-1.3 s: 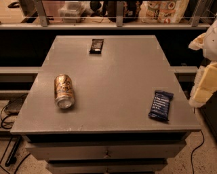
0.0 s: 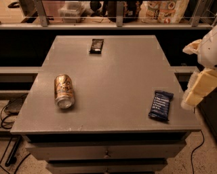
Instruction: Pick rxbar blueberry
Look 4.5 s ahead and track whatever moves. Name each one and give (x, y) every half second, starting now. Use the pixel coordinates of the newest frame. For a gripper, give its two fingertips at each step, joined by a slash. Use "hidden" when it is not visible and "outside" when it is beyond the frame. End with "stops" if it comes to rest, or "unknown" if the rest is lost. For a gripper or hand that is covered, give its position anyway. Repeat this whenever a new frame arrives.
blue rxbar blueberry wrapper: (161, 105) (161, 105) (161, 105) (161, 105) (161, 105) (160, 108) (161, 110) (164, 108) (168, 91) (172, 76)
robot gripper: (184, 50)/(185, 106) (178, 59)/(173, 110) (171, 66)/(163, 114) (165, 74)/(157, 120) (161, 82)/(154, 126) (159, 89)/(153, 124) (158, 94)/(154, 120) (158, 94)/(156, 115) (162, 76)/(160, 98) (164, 61)/(163, 83)

